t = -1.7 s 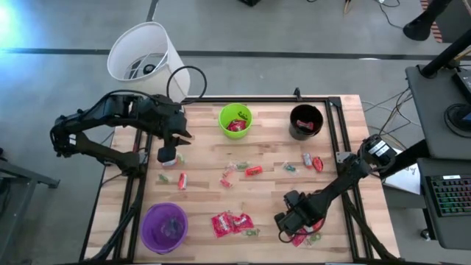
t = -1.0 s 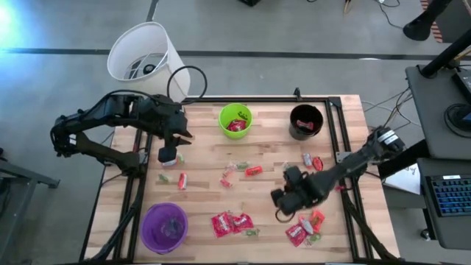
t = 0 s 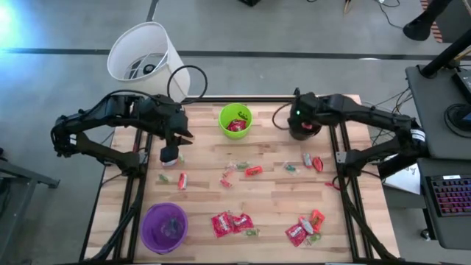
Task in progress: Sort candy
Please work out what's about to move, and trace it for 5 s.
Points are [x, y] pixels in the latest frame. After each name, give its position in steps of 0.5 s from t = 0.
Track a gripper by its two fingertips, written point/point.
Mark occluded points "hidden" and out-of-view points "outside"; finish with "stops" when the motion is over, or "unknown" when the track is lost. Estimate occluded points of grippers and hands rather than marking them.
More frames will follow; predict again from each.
robot's left gripper: [192, 137]/[192, 142] [192, 135]/[192, 140] [193, 134]/[193, 139] [196, 134]/[197, 143] [209, 155]/[209, 164] [215, 162]/[215, 171] [225, 168]/[226, 179] [230, 185]/[232, 196] [234, 201]/[237, 212] [238, 212]/[240, 223] [239, 216]/[242, 227]
robot's right gripper: [306, 114]/[306, 114] [308, 109]/[309, 108] [309, 108]/[313, 106] [307, 112]/[310, 110] [304, 113]/[308, 111] [301, 116]/[307, 113] [308, 121]/[313, 117] stops

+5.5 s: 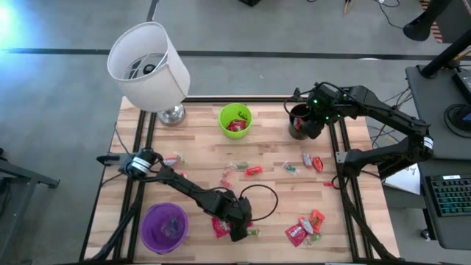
red candy packet: [242, 222] hidden hidden hidden hidden [240, 121] [238, 122] stops
robot's left gripper: [239, 214]/[242, 220] [244, 215]/[244, 216] [242, 198]/[242, 198] [241, 162]/[241, 162] [238, 132]/[238, 132] [231, 115]/[231, 115] [228, 105]/[229, 108] [226, 113]/[229, 119] [229, 127]/[231, 133] [203, 129]/[206, 135] [188, 141]/[192, 147]

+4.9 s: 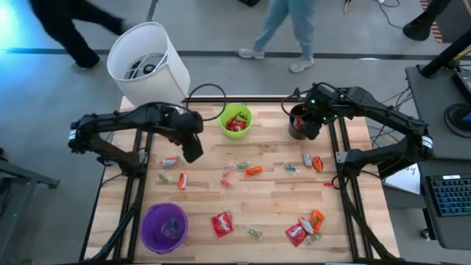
robot's left gripper: [192, 139]/[195, 145] [180, 149]/[185, 154] [176, 154]/[185, 157] [174, 153]/[183, 154] [178, 158]/[186, 158] [177, 158]/[185, 159] [179, 156]/[182, 156] [182, 157]/[182, 157] [190, 158]/[190, 158] [187, 171]/[187, 171] [181, 200]/[181, 200]

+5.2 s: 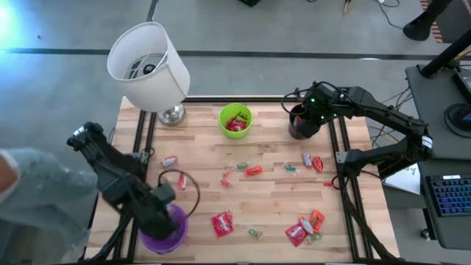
robot's left gripper: [166, 217]/[166, 217] [160, 234]/[160, 234] [158, 235]/[160, 238] [163, 221]/[166, 226] [170, 193]/[174, 197] [180, 173]/[184, 178] [177, 166]/[180, 171] [166, 157]/[168, 162] [172, 156]/[174, 160] stops
robot's right gripper: [303, 123]/[309, 117] [305, 123]/[309, 118] [306, 124]/[311, 119] [307, 125]/[312, 120] [304, 132]/[308, 128] [299, 151]/[303, 146] [301, 157]/[307, 154] [300, 162]/[306, 160] [302, 161]/[309, 160] [304, 157]/[311, 155] [302, 161]/[309, 158]

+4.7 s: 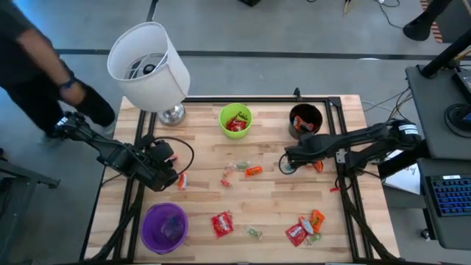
robot's right gripper: [304, 158]/[311, 155] [303, 162]/[310, 159] [307, 161]/[308, 161] [290, 150]/[291, 150] [298, 125]/[299, 124] [307, 122]/[309, 122] [302, 115]/[307, 113] [287, 138]/[291, 136] [290, 162]/[295, 160] [308, 189]/[316, 188] [312, 208]/[322, 208]

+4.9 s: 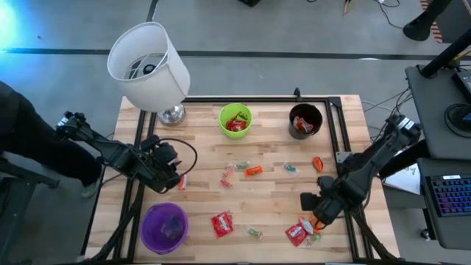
orange candy packet: [316, 220] hidden hidden hidden hidden [314, 160] [314, 137] hidden [302, 124] [305, 127] hidden
robot's left gripper: [178, 154]/[181, 160] [179, 155]/[183, 161] [181, 156]/[185, 163] [181, 156]/[185, 163] [182, 156]/[185, 163] [184, 156]/[187, 162] [185, 156]/[189, 162] [187, 157]/[191, 163] [188, 157]/[192, 163] [191, 160]/[196, 168] [200, 173]/[204, 182]
robot's right gripper: [313, 207]/[323, 207] [312, 215]/[322, 215] [316, 221]/[325, 220] [322, 219]/[322, 219] [318, 206]/[318, 206] [313, 174]/[313, 174] [313, 140]/[313, 140] [314, 118]/[314, 118] [313, 109]/[317, 108] [304, 114]/[308, 113] [300, 119]/[305, 118]

